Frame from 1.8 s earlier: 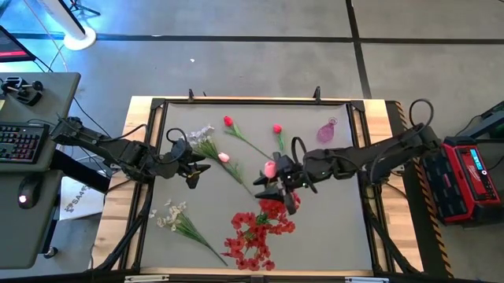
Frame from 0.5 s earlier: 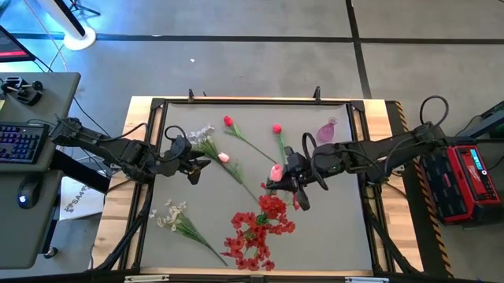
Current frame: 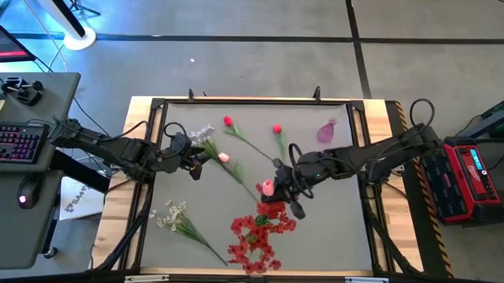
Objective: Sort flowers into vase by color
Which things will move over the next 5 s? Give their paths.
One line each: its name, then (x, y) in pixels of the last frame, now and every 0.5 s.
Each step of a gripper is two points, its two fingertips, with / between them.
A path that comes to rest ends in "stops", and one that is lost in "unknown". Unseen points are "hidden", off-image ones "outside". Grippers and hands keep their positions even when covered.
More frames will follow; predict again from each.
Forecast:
pink tulip: (238, 176) (238, 176) (238, 176) (238, 176) (238, 176) (239, 176) (239, 175) (238, 164) (234, 167) (236, 180) (241, 192)
robot's left gripper: (205, 150)/(211, 156) (205, 150)/(211, 156) (211, 152)/(217, 159) (228, 159)/(235, 160) (227, 166)/(234, 165) (228, 162)/(235, 161) (230, 160)/(231, 160) (244, 141)/(244, 141) (236, 155)/(236, 155) (234, 176)/(234, 176) (240, 189)/(240, 189)
robot's right gripper: (263, 201)/(263, 200) (264, 202)/(263, 199) (270, 193)/(260, 181) (280, 145)/(274, 136) (289, 134)/(282, 127) (292, 128)/(285, 122) (293, 126)/(285, 120) (292, 121)/(285, 115) (286, 109)/(284, 103) (283, 111)/(283, 108) (282, 111)/(283, 108)

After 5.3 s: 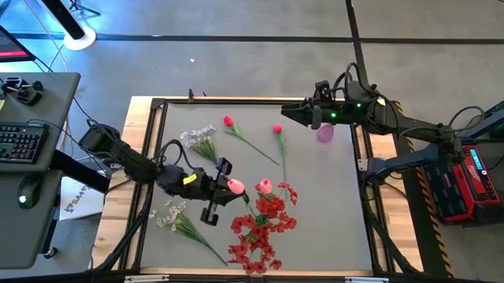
pink tulip: (245, 199) (249, 204) (253, 209) stops
lavender-white flower bunch: (207, 151) (207, 151) (207, 151) (207, 151) (207, 151) (207, 151) (207, 151) (207, 151) (209, 152) (218, 140) (248, 105)
robot's left gripper: (244, 193)/(244, 193) (250, 198)/(249, 198) (255, 204)/(254, 204) (253, 201)/(251, 211) (239, 183)/(238, 195) (219, 152)/(224, 158) (214, 162)/(219, 160) (212, 161)/(217, 158) (211, 161)/(216, 158) (222, 147)/(222, 147) (245, 119)/(246, 119)
robot's right gripper: (282, 111)/(283, 108) (282, 113)/(282, 109) (283, 114)/(282, 110) (287, 121)/(295, 120) (282, 132)/(293, 129) (278, 138)/(286, 131) (280, 134)/(288, 127) (284, 132)/(291, 125) (286, 130)/(293, 123) (277, 126)/(282, 121) (266, 109)/(263, 106)

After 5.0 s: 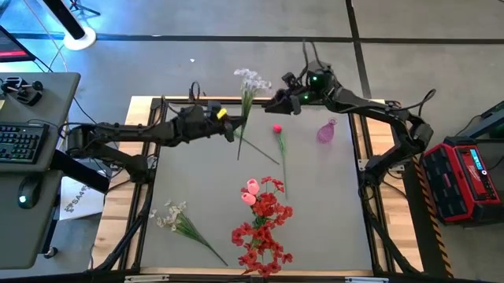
lavender-white flower bunch: (248, 105) (252, 98) (267, 98) (289, 94) (329, 82) (345, 82) (343, 90) (339, 97) (337, 101) (335, 104) (335, 105)
robot's left gripper: (245, 119)/(246, 119) (249, 115)/(249, 115) (261, 115)/(261, 115) (251, 119)/(252, 121) (249, 121)/(250, 123) (248, 119)/(249, 121) (248, 119)/(249, 121) (230, 122)/(233, 124) (212, 149)/(215, 149) (206, 205)/(209, 204) (196, 239)/(200, 241)
robot's right gripper: (266, 109)/(263, 106) (260, 99)/(260, 94) (259, 102)/(259, 100) (279, 95)/(279, 95) (322, 86)/(322, 86) (339, 81)/(339, 81) (337, 90)/(337, 90) (329, 99)/(339, 96) (344, 74)/(360, 71) (341, 85)/(355, 80) (340, 92)/(354, 86)

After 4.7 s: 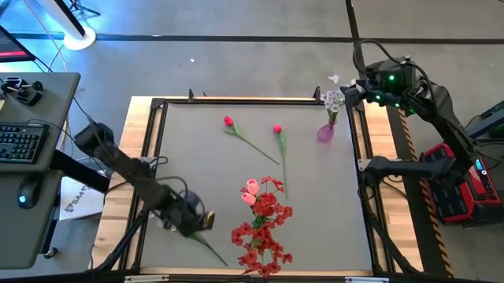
cream-white flower bunch: (187, 230) (187, 230) (187, 230) (186, 227) (185, 214) (190, 187) (204, 146) (222, 120) (243, 108) (257, 108) (258, 109)
robot's left gripper: (199, 229)/(203, 229) (201, 235)/(202, 238) (199, 227)/(197, 236) (191, 224)/(188, 234) (188, 217)/(188, 217) (192, 183)/(192, 183) (207, 142)/(207, 142) (224, 116)/(224, 117) (248, 104)/(248, 104) (260, 105)/(260, 105) (262, 107)/(262, 107)
robot's right gripper: (341, 88)/(355, 83) (340, 92)/(354, 86) (342, 99)/(355, 93) (342, 100)/(355, 93) (342, 100)/(355, 94) (338, 101)/(350, 96) (316, 108)/(322, 102) (288, 115)/(289, 108) (273, 115)/(272, 110) (265, 119)/(265, 115) (265, 119)/(265, 118)

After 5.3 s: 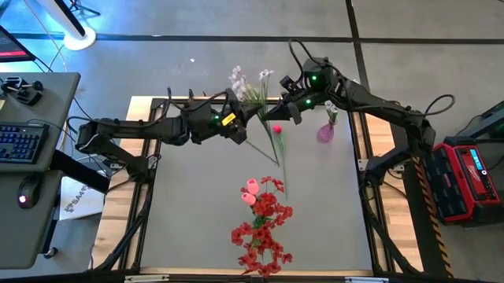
cream-white flower bunch: (259, 108) (270, 81) (325, 61) (363, 57) (355, 72) (340, 100) (353, 100) (351, 99) (349, 99) (348, 107) (346, 112)
robot's left gripper: (262, 107)/(262, 108) (250, 88)/(255, 100) (244, 93)/(250, 105) (242, 92)/(248, 102) (239, 102)/(244, 110) (239, 105)/(245, 112) (239, 105)/(245, 112) (239, 105)/(245, 113) (239, 108)/(244, 116) stops
robot's right gripper: (264, 117)/(264, 117) (275, 98)/(275, 98) (323, 77)/(323, 77) (358, 75)/(358, 75) (355, 84)/(355, 84) (333, 109)/(333, 109) (349, 107)/(349, 107) (344, 111)/(344, 111) (347, 105)/(347, 105) (339, 114)/(339, 114) (338, 118)/(338, 118)

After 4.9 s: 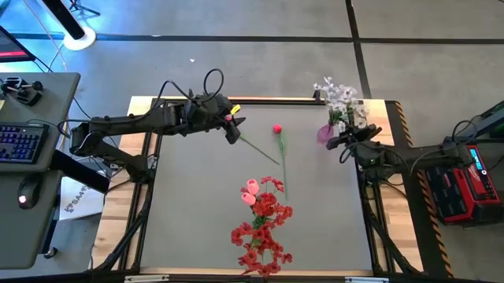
red tulip: (248, 140) (248, 140) (248, 140) (248, 140) (248, 140) (248, 140) (248, 140) (247, 140) (245, 140) (245, 142) (238, 148)
robot's left gripper: (239, 110)/(244, 118) (238, 114)/(243, 121) (238, 116)/(244, 124) (237, 115)/(243, 122) (223, 120)/(230, 123) (223, 125)/(230, 124) (230, 133)/(236, 130) (226, 129)/(232, 128) (228, 129)/(232, 128) (244, 131)/(248, 132) (234, 149)/(237, 150)
robot's right gripper: (338, 119)/(339, 119) (339, 112)/(347, 109) (347, 111)/(348, 111) (347, 115)/(348, 114) (344, 110)/(350, 108) (350, 101)/(360, 97) (344, 100)/(355, 95) (349, 95)/(360, 90) stops

